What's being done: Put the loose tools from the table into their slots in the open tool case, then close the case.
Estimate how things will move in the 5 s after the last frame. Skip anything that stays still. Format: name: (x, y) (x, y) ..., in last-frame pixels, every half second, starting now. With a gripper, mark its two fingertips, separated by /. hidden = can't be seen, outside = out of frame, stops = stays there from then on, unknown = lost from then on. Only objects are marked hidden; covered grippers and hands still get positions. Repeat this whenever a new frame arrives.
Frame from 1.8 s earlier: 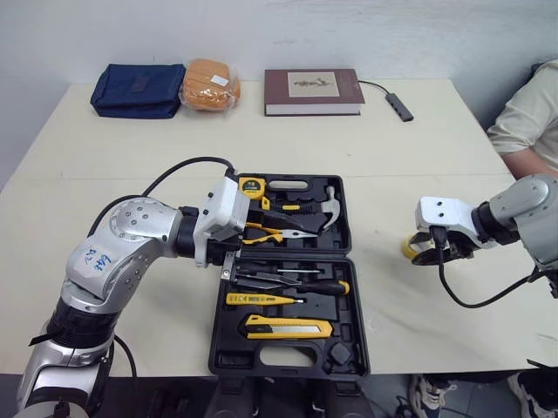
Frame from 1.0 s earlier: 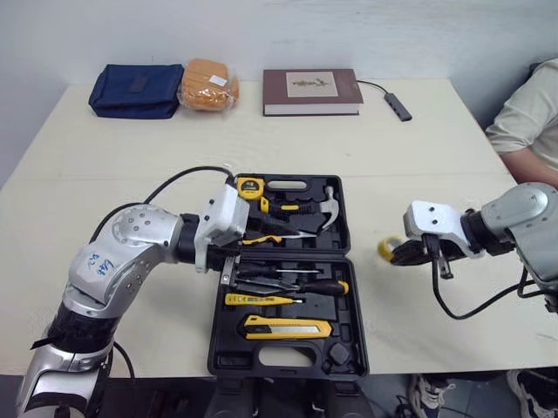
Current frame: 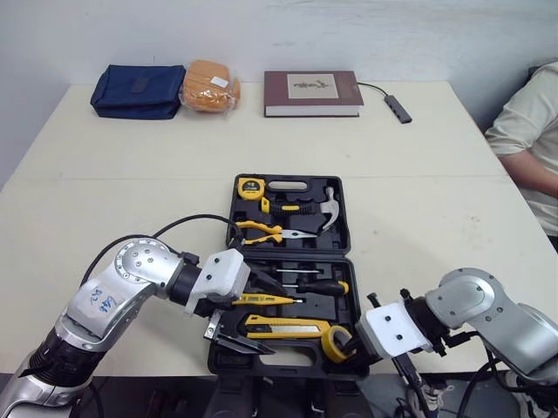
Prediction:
yellow tape roll: (337, 344) (337, 348) (336, 352) (334, 356) (331, 361) (326, 361) (323, 360) (323, 359) (322, 355) (329, 362) (333, 365)
right gripper: (343, 348)/(341, 363) (336, 351)/(349, 387) (333, 352)/(354, 401) (336, 352)/(355, 401) (339, 353)/(357, 401) (333, 361)/(349, 403) (328, 360)/(341, 398) (323, 350)/(333, 389) (324, 358)/(327, 381) (334, 369)/(335, 380) (338, 373)/(340, 384)

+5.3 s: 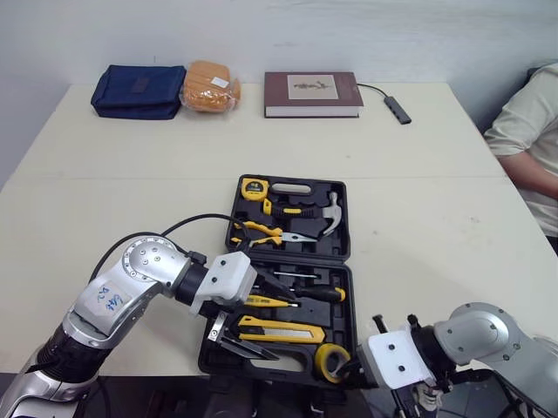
yellow tape roll: (332, 363) (332, 362) (332, 360) (333, 361) (335, 362) (336, 362) (334, 362) (346, 355) stops
black plastic tool case: (283, 283) (283, 283) (283, 283) (283, 283) (283, 283) (283, 283) (283, 283) (295, 280) stops
left gripper: (296, 299)/(279, 359) (296, 299)/(279, 359) (296, 299)/(279, 360) (296, 296)/(278, 357) (266, 278)/(257, 324) (219, 250)/(221, 275) (225, 250)/(222, 259) (235, 252)/(231, 260) (211, 232)/(222, 246) (221, 224)/(236, 232) (232, 229)/(241, 232)
right gripper: (337, 372)/(338, 384) (329, 364)/(331, 375) (322, 357)/(324, 366) (321, 359)/(322, 367) (345, 329)/(345, 336) (380, 278)/(380, 282) (365, 262)/(365, 265) (352, 257)/(354, 262) (384, 236)/(374, 254) (361, 222)/(346, 233) (342, 227)/(334, 230)

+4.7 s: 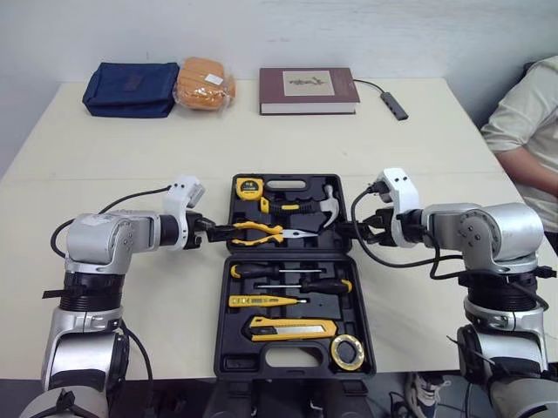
yellow tape roll: (347, 352) (344, 351) (342, 354) (335, 315) (330, 293) hidden hidden hidden hidden hidden hidden
black plastic tool case: (293, 279) (289, 279) (289, 280) (291, 235) (286, 232) (277, 267) (281, 267) (285, 265) (295, 266) (307, 273) (310, 274)
left gripper: (230, 229)/(242, 232) (234, 229)/(240, 233) (237, 229)/(243, 233) (233, 197)/(238, 203) (193, 197)/(207, 211) (135, 229)/(162, 253) (159, 226)/(177, 244) (223, 202)/(228, 209) (245, 205)/(245, 211) (245, 239)/(243, 246) (282, 221)/(284, 226)
right gripper: (344, 226)/(333, 229) (342, 227)/(335, 231) (342, 225)/(334, 228) (352, 196)/(345, 202) (375, 202)/(368, 220) (400, 263)/(393, 298) (383, 311)/(381, 340) (344, 331)/(343, 341) (336, 327)/(337, 333) (360, 287)/(356, 300) (393, 287)/(391, 293)

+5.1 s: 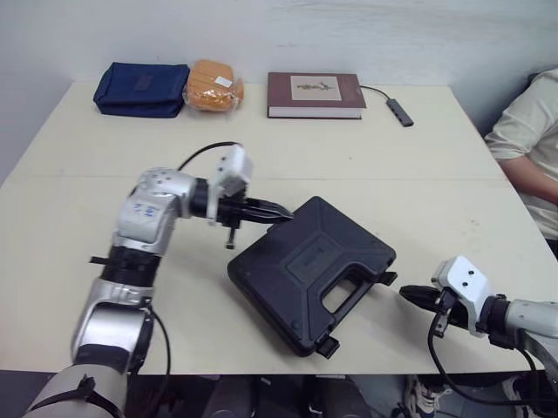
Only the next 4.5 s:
left gripper: (292, 214)/(294, 219) (345, 238)/(345, 243) (365, 248)/(364, 253) (363, 248)/(362, 253) (338, 278)/(336, 283) (307, 314)/(303, 320) (308, 318)/(304, 324) (309, 322)/(305, 327) (311, 320)/(308, 326) (241, 220)/(242, 264)
right gripper: (400, 289)/(399, 293) (388, 282)/(387, 286) (379, 276)/(378, 280) (372, 272)/(371, 276) (360, 306)/(360, 310) (347, 349)/(347, 354) (333, 347)/(333, 351) (318, 344)/(318, 349) (319, 340)/(319, 345) (424, 258)/(416, 311)

